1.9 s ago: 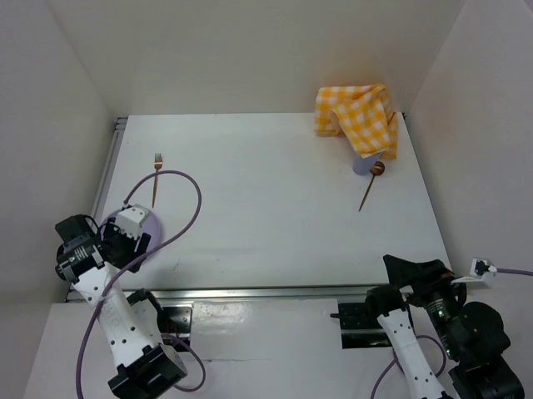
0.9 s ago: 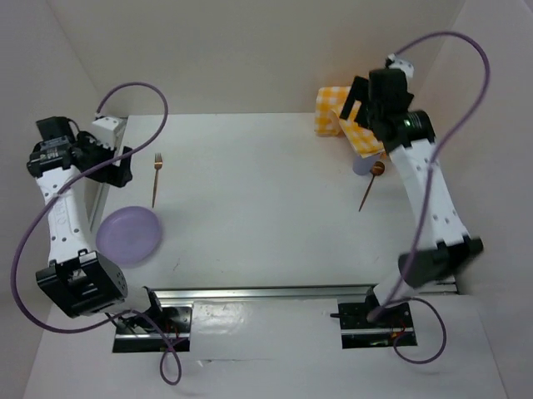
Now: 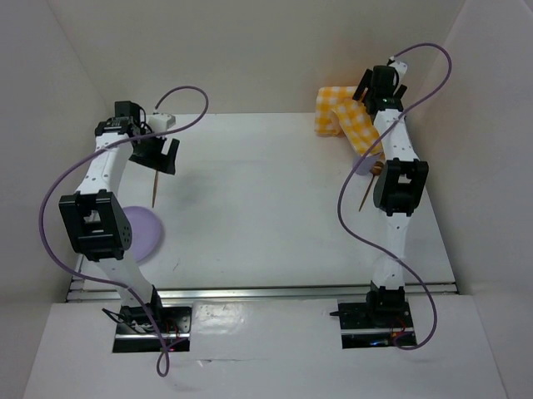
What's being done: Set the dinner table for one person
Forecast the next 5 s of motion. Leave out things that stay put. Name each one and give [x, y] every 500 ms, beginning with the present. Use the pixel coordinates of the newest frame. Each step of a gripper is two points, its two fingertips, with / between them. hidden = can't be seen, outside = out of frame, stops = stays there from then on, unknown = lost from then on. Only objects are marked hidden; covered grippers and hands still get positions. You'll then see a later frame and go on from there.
orange checkered cloth: [356, 119] [353, 97] [301, 92] [268, 171] [265, 192] [264, 193] [261, 205] [257, 221] [252, 223] [250, 185] [250, 201]
robot's left gripper: [153, 164]/[175, 172] [154, 167]/[175, 174] [154, 166]/[176, 174] [152, 176]/[174, 184] [179, 223]/[197, 226] [201, 213]/[215, 215] [204, 223]/[204, 223] [184, 239]/[184, 239] [180, 248]/[180, 248] [183, 217]/[183, 217] [185, 237]/[185, 237]
robot's right gripper: [363, 94]/[385, 104] [373, 95]/[373, 95] [319, 54]/[319, 54] [271, 163]/[271, 163] [261, 187]/[261, 187] [261, 192]/[261, 192] [254, 189]/[279, 187] [307, 182]/[329, 190] [314, 205]/[326, 210] [293, 157]/[293, 157] [300, 159]/[302, 159]

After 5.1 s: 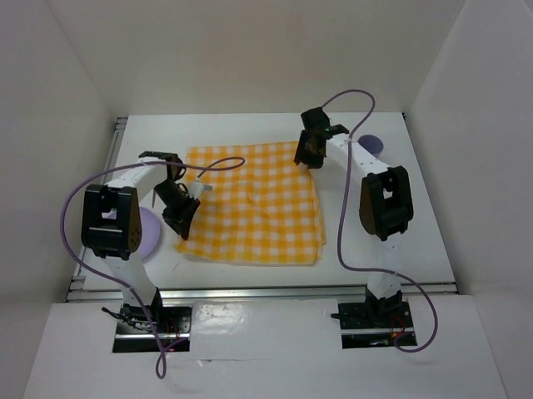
robot's left gripper: [185, 238]/[187, 239] [180, 213]/[199, 222] [196, 233]/[199, 234] [198, 234]/[201, 235] [177, 214]/[196, 218] [165, 227]/[182, 231] [166, 237]/[177, 240] [166, 222]/[179, 226] [136, 221]/[151, 223] [89, 237]/[111, 233] [88, 253]/[108, 246]
robot's right gripper: [298, 163]/[309, 166] [278, 183]/[289, 183] [289, 210]/[289, 210] [306, 203]/[306, 203] [312, 221]/[324, 224] [319, 234]/[322, 235] [321, 235]/[321, 235] [322, 235]/[322, 235] [329, 235]/[329, 235] [310, 225]/[324, 228] [300, 222]/[314, 225]

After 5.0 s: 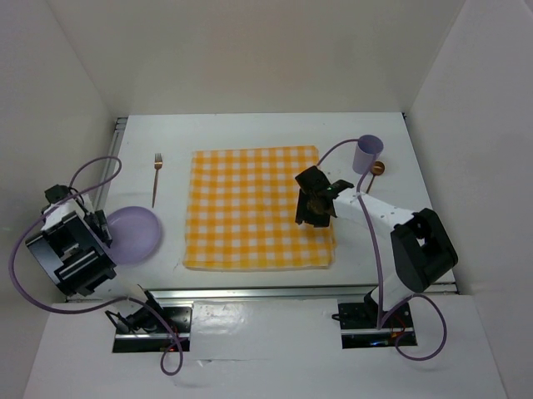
purple plate: [129, 235] [138, 240] [148, 234] [173, 216] [211, 204] [218, 202] [259, 207] [256, 214] stops
robot's left gripper: [88, 253]/[108, 246] [106, 249]/[106, 249] [114, 237]/[114, 237] [142, 219]/[142, 219] [185, 196]/[185, 196] [190, 195]/[191, 195] [180, 194]/[189, 195] [176, 197]/[185, 198] [176, 199]/[185, 199] [170, 198]/[179, 199] [152, 178]/[162, 180]
robot's right gripper: [300, 222]/[314, 225] [303, 221]/[317, 223] [302, 216]/[317, 218] [262, 199]/[280, 200] [231, 197]/[248, 197] [239, 197]/[242, 198] [280, 206]/[282, 207] [276, 211]/[278, 212] [275, 210]/[284, 212] [272, 195]/[292, 197] [278, 186]/[302, 186]

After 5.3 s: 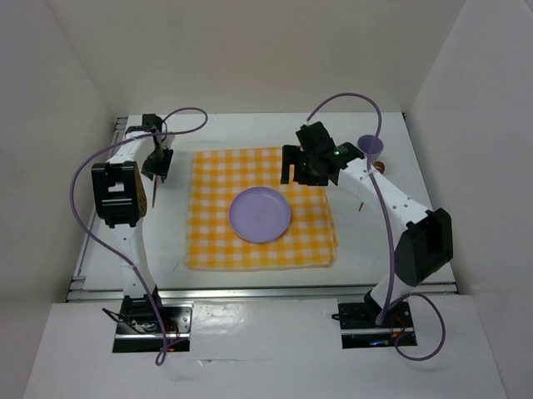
copper fork: [156, 180] [156, 180] [184, 183] [206, 209] [209, 214] stops
robot's left gripper: [153, 179]/[163, 181] [156, 182]/[156, 182] [162, 185]/[162, 185] [209, 213]/[209, 213] [211, 218]/[211, 218] [210, 214]/[210, 214] [202, 215]/[220, 214] [198, 191]/[216, 191] [171, 177]/[189, 175] [165, 177]/[184, 174] [164, 177]/[182, 173]
robot's right gripper: [283, 181]/[307, 183] [288, 179]/[314, 182] [292, 178]/[319, 181] [297, 182]/[324, 186] [301, 182]/[328, 187] [301, 183]/[328, 188] [301, 186]/[329, 190] [341, 196]/[367, 207] [362, 198]/[382, 209] [366, 188]/[378, 195] [377, 195]/[377, 195]

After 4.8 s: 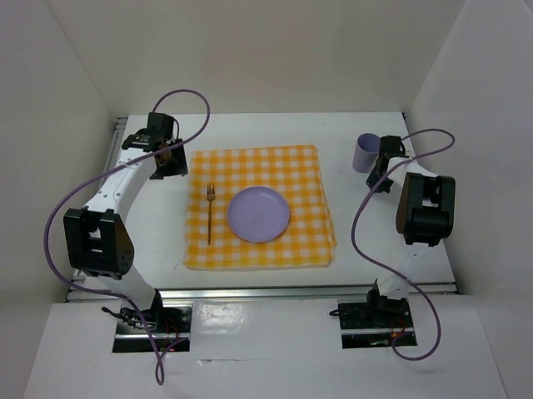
copper spoon: [375, 186] [384, 187] [326, 176] [302, 205] [302, 211] stops
robot's left gripper: [164, 177]/[182, 173] [162, 177]/[180, 173] [157, 178]/[176, 175] stops
robot's right gripper: [374, 191]/[374, 191] [384, 190]/[384, 190] [309, 184]/[309, 184] [303, 211]/[303, 211] [303, 215]/[303, 215] [304, 214]/[304, 214] [301, 214]/[305, 214] [292, 186]/[311, 186] [374, 124]/[392, 134] [378, 144]/[387, 150] [380, 153]/[380, 153]

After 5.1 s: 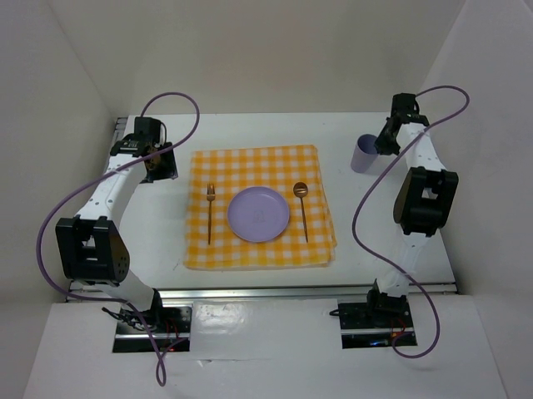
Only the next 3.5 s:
purple cup: [366, 153] [295, 133] [293, 147] stops
robot's left gripper: [154, 180]/[172, 177] [154, 180]/[172, 177] [153, 180]/[171, 177] [153, 180]/[171, 177] [151, 179]/[170, 176] [134, 182]/[154, 181] [119, 211]/[139, 210] [117, 211]/[138, 210]
robot's right gripper: [380, 152]/[380, 152] [312, 128]/[312, 128] [306, 145]/[306, 145] [295, 146]/[316, 147] [336, 114]/[363, 123] [367, 172]/[390, 191] [361, 191]/[384, 210] [361, 196]/[385, 214]

